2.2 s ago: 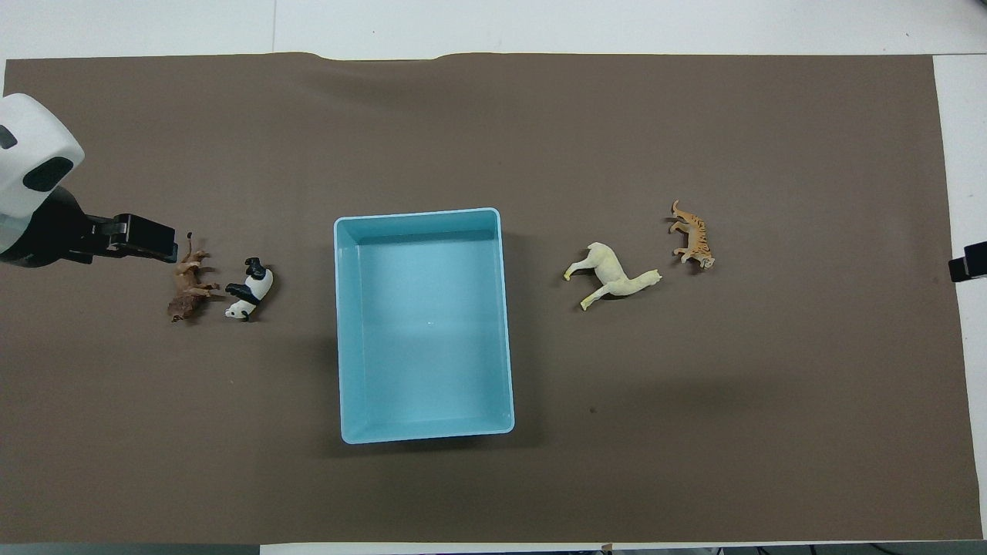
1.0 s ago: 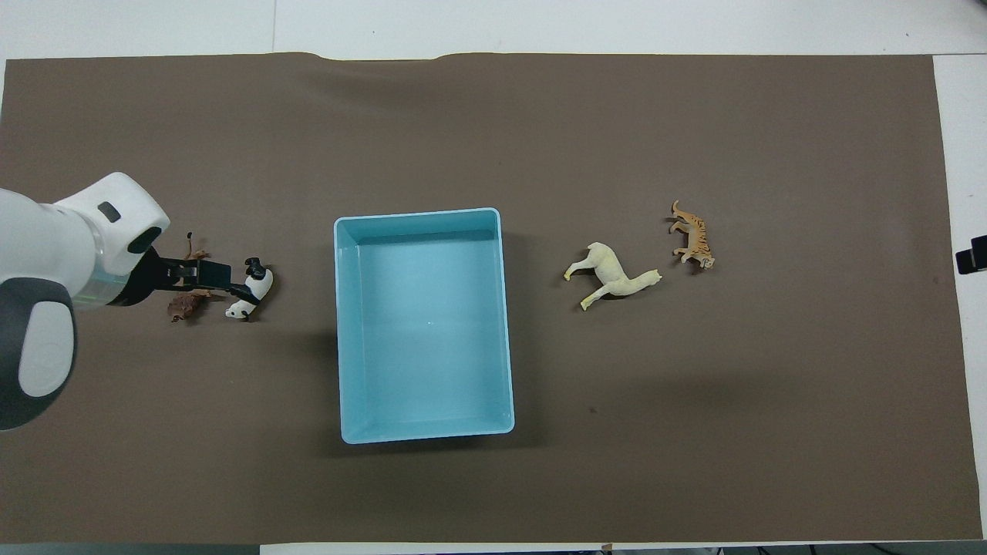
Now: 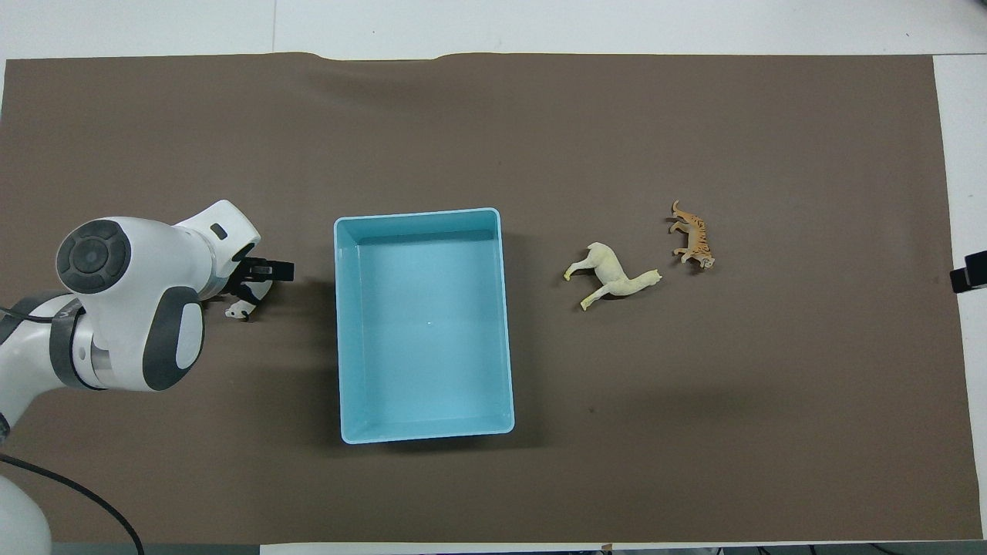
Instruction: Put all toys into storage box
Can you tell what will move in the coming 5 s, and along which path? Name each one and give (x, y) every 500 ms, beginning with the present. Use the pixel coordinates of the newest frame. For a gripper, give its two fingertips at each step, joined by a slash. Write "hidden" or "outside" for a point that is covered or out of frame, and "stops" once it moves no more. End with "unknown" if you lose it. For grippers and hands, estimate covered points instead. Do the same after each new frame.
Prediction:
black and white toy panda: (250, 288) (245, 287) (282, 279) (345, 280) (403, 301) (414, 290) (436, 287) (436, 287) hidden hidden (436, 287)
brown toy lion: hidden hidden hidden hidden hidden (190, 287) (190, 287) (190, 287) (182, 270) (233, 256) (363, 275)
cream toy horse: (611, 276) (611, 276) (611, 276) (611, 276) (611, 276) (612, 276) (615, 276) hidden hidden (398, 305) (398, 305)
robot's left gripper: (284, 272)/(230, 268) (278, 272)/(251, 270) (258, 233)/(243, 234) (385, 249)/(369, 255) (367, 239)/(320, 257) (211, 219)/(151, 224) (207, 248)/(151, 253) (219, 274)/(166, 279) (205, 266)/(169, 269) (247, 235)/(208, 244) (398, 254)/(361, 271)
robot's right gripper: (980, 271)/(890, 279) (793, 261)/(718, 274) (689, 228)/(631, 248) (641, 249)/(588, 275) (631, 258)/(583, 285) (621, 255)/(583, 278) (623, 258)/(601, 269) (533, 233)/(503, 237) (443, 282)/(414, 283) (515, 247)/(451, 243) (717, 170)/(648, 172)

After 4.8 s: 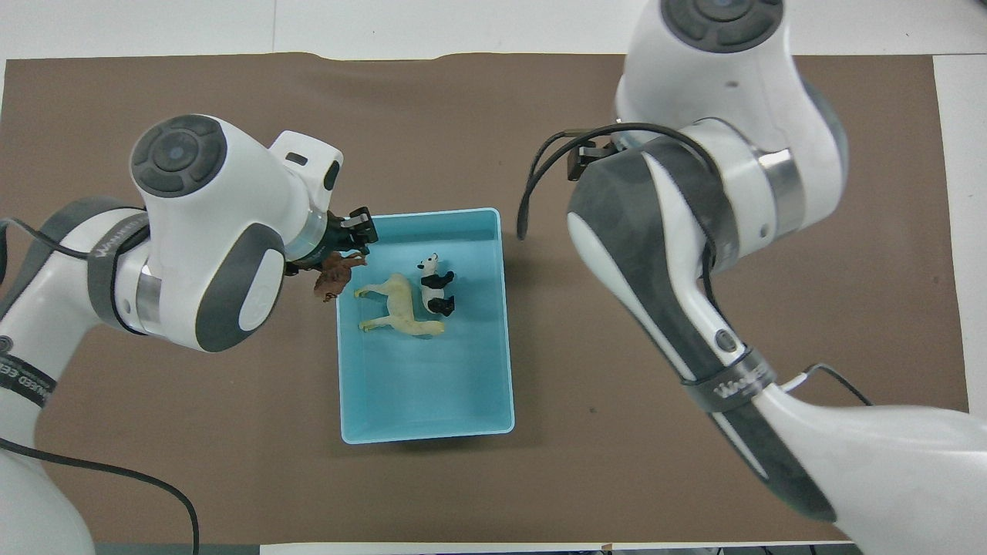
brown toy lion: (338, 267) (413, 292) (421, 303) (421, 304) (421, 304) (421, 304) (421, 304) hidden hidden (423, 310) (423, 310)
orange toy tiger: hidden (692, 237) (692, 237) (692, 237) (692, 237) (692, 232) hidden hidden (401, 250) stops
robot's left gripper: (357, 245)/(319, 260) (413, 252)/(359, 279) (300, 245)/(230, 272) (193, 279)/(112, 280) (170, 259)/(91, 258) (172, 256)/(93, 255) (161, 243)/(80, 242) (160, 234)/(80, 234) stops
robot's right gripper: (662, 181)/(591, 181) (733, 183)/(674, 184) (731, 220)/(677, 225) (726, 222)/(673, 225) (704, 223)/(681, 225) (701, 218)/(681, 220) (546, 189)/(523, 185) (418, 255)/(393, 249) (518, 200)/(456, 175) (820, 118)/(741, 106) outside/(904, 178)

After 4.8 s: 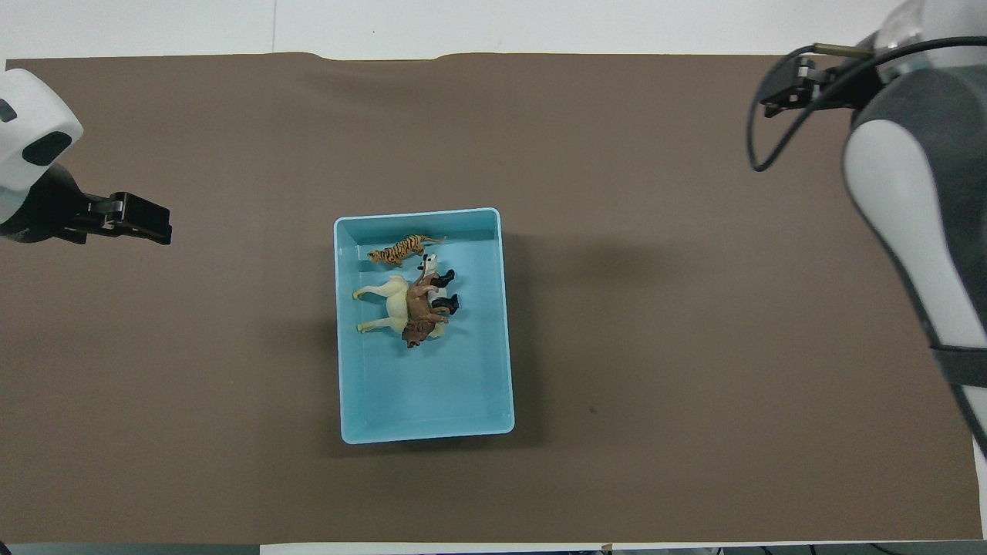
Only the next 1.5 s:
robot's right gripper: (936, 149)/(852, 137) outside/(932, 212) outside/(941, 223) outside/(935, 231)

